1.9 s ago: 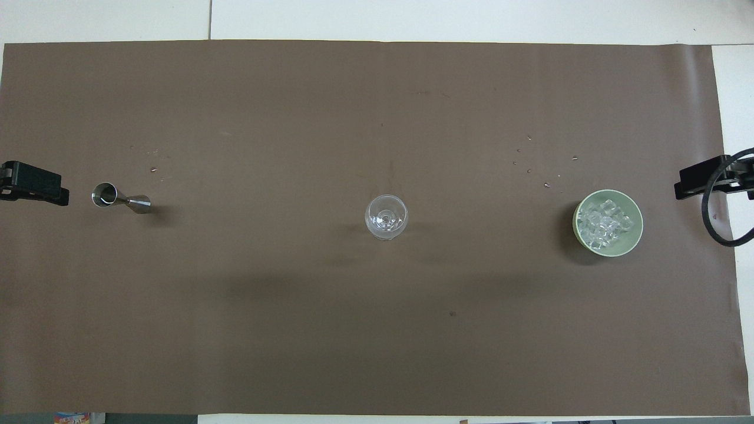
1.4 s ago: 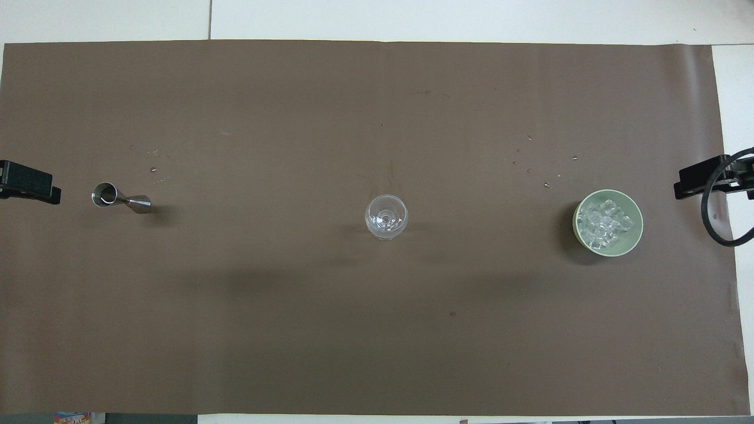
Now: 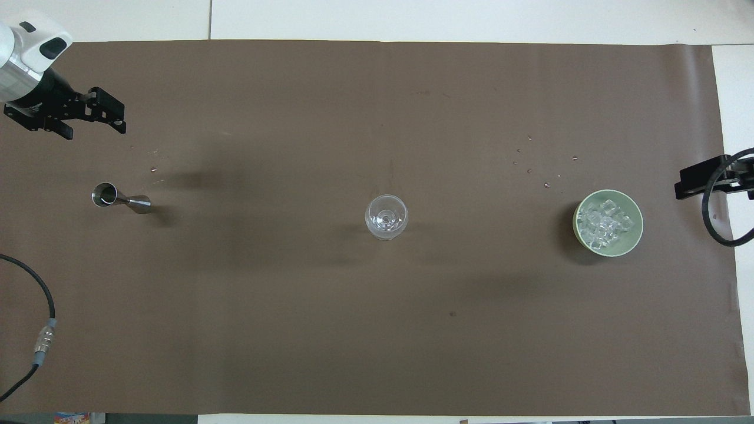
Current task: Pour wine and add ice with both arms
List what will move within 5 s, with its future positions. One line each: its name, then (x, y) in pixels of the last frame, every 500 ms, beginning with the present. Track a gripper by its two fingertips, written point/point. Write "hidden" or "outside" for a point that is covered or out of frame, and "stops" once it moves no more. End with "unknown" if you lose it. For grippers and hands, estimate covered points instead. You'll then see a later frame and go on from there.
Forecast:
robot's left gripper: (121, 129)/(71, 135) (106, 142)/(74, 180) (84, 135)/(82, 182) (65, 145)/(74, 185) (83, 175)/(92, 213) (98, 190)/(115, 227) (107, 192)/(130, 226) (119, 182)/(143, 214) (115, 183)/(140, 215) (126, 191)/(132, 199) (113, 184)/(119, 192)

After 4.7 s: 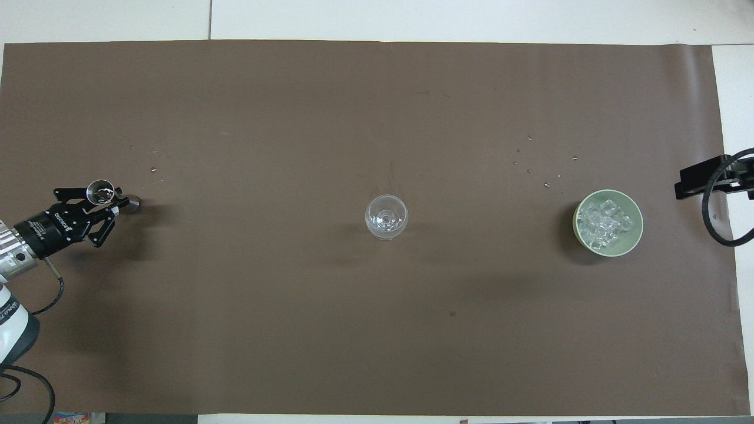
steel jigger: (113, 197) (114, 188) (142, 176) (210, 173) (274, 179) (325, 186) (351, 196) (363, 204) stops
robot's left gripper: (119, 190)/(125, 198) (119, 181)/(126, 189) (151, 169)/(158, 180) (216, 169)/(223, 179) (281, 177)/(289, 188) (323, 181)/(330, 192) (349, 188)/(354, 199) (353, 190)/(357, 202) stops

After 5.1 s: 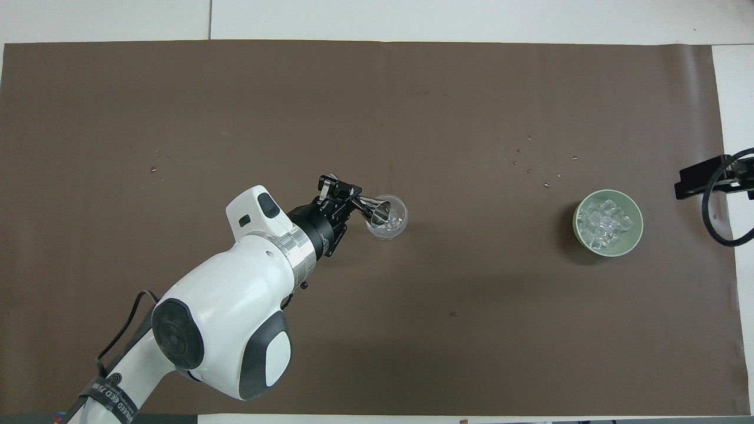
steel jigger: (359, 201) (356, 194) (350, 184) (352, 180) (352, 178) (352, 179) (347, 181) (316, 163) (250, 138) (186, 134) (131, 142)
robot's left gripper: (356, 187)/(355, 197) (354, 179)/(352, 189) (349, 169)/(346, 179) (353, 169)/(348, 178) (355, 166)/(349, 174) (353, 169)/(347, 178) (348, 170)/(345, 181) (305, 152)/(307, 164) (234, 129)/(240, 141) (176, 135)/(182, 146) (133, 139)/(139, 149)
robot's right gripper: (751, 191)/(682, 191) (751, 191)/(682, 191) (751, 191)/(682, 191) (753, 191)/(684, 191) (753, 191)/(684, 191) (753, 191)/(684, 191) (753, 192)/(684, 191) (715, 200)/(655, 202) (673, 206)/(625, 213) (648, 206)/(606, 218) (635, 207)/(604, 219)

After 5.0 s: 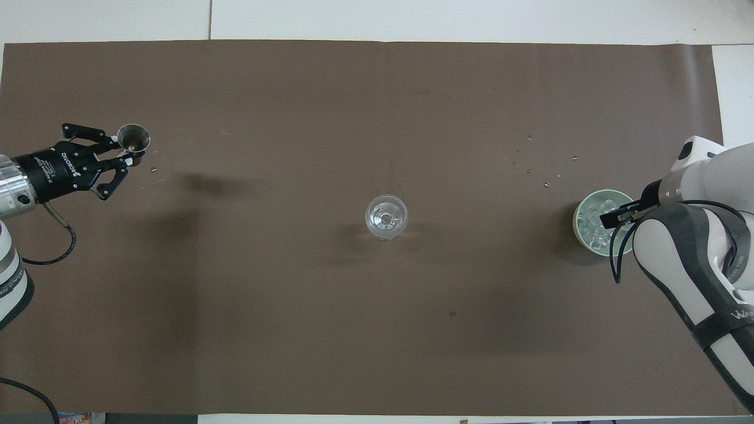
steel jigger: (133, 141) (107, 158) (103, 165) (104, 167) (114, 169) (113, 171) stops
clear ice cube: (600, 226) (600, 226) (600, 226) (600, 226) (600, 226) (600, 226) (602, 224) (608, 209) hidden hidden hidden
robot's left gripper: (134, 140)/(140, 150) (111, 153)/(118, 162) (108, 161)/(116, 168) (106, 164)/(115, 168) (116, 165)/(126, 170) (93, 165)/(130, 183) (98, 176)/(133, 199) (87, 189)/(114, 224) (52, 180)/(63, 224) (28, 137)/(15, 184) (57, 117)/(21, 158)
robot's right gripper: (636, 207)/(605, 219) (618, 210)/(590, 225) (617, 213)/(594, 225) (617, 214)/(599, 224) (615, 213)/(598, 223) (614, 215)/(598, 223) (612, 218)/(603, 222) (624, 205)/(615, 210) (546, 188)/(534, 190) (435, 197)/(422, 196) (388, 217)/(375, 216)

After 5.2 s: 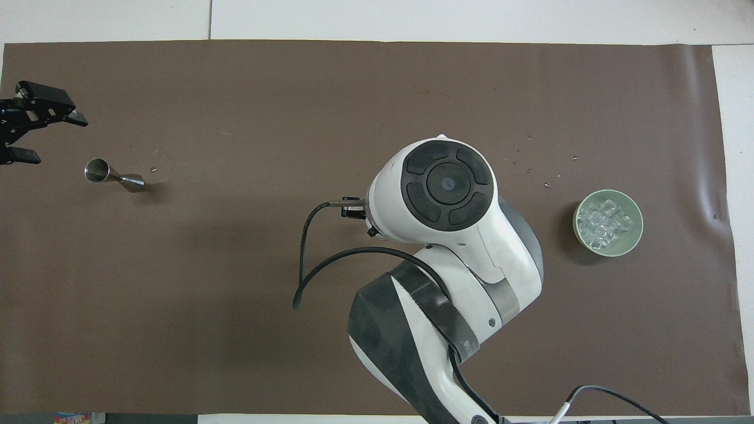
robot's left gripper: (79, 121)/(35, 156) (93, 161)/(38, 184) (75, 195)/(10, 204) (78, 199)/(13, 208) (77, 203)/(12, 210) (76, 194)/(10, 200) (71, 190)/(3, 196) stops
robot's right gripper: (387, 214)/(375, 214) (389, 211)/(377, 210) (396, 212)/(374, 211) (415, 202)/(384, 200) (537, 193)/(488, 193) (643, 191)/(581, 190) (677, 195)/(610, 197) (717, 190)/(649, 187) (720, 185)/(651, 185) (731, 184)/(663, 186) (744, 187)/(675, 186)

